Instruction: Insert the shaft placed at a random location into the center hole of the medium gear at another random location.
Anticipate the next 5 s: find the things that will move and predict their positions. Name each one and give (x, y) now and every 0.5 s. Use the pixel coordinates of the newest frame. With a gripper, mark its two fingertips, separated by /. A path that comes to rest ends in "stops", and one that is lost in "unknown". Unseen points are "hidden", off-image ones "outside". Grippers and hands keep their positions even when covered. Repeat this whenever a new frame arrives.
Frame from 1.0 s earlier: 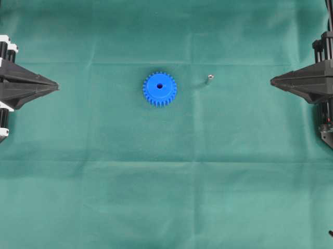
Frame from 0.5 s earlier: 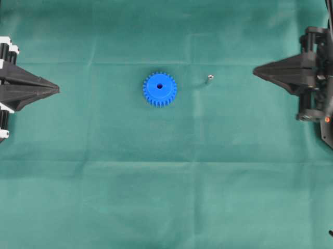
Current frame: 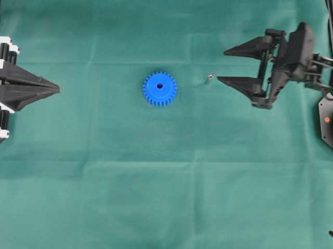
small metal shaft: (210, 80) (210, 80) (210, 80) (209, 78) (211, 72) (204, 70) (191, 72) (177, 73) (164, 74) (159, 77) (157, 79)
robot's right gripper: (216, 78)/(222, 49) (208, 84)/(215, 59) (204, 82)/(210, 61) (205, 77)/(206, 73) (205, 71)/(206, 67) (208, 67)/(209, 62) (195, 69)/(196, 64) (163, 73)/(164, 68) (152, 74)/(153, 69) (152, 77)/(153, 72) (150, 80)/(151, 75)

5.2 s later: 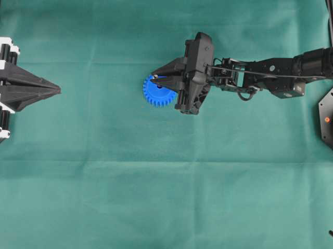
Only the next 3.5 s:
small metal shaft: (156, 80) (157, 76) (157, 77) (157, 81) (159, 84) stops
robot's right gripper: (150, 80)/(151, 75) (150, 75)/(151, 70) (149, 77)/(150, 72) (151, 81)/(152, 76) (153, 83)/(154, 79) (154, 86)/(155, 81) (153, 90)/(155, 77) (150, 93)/(154, 69)

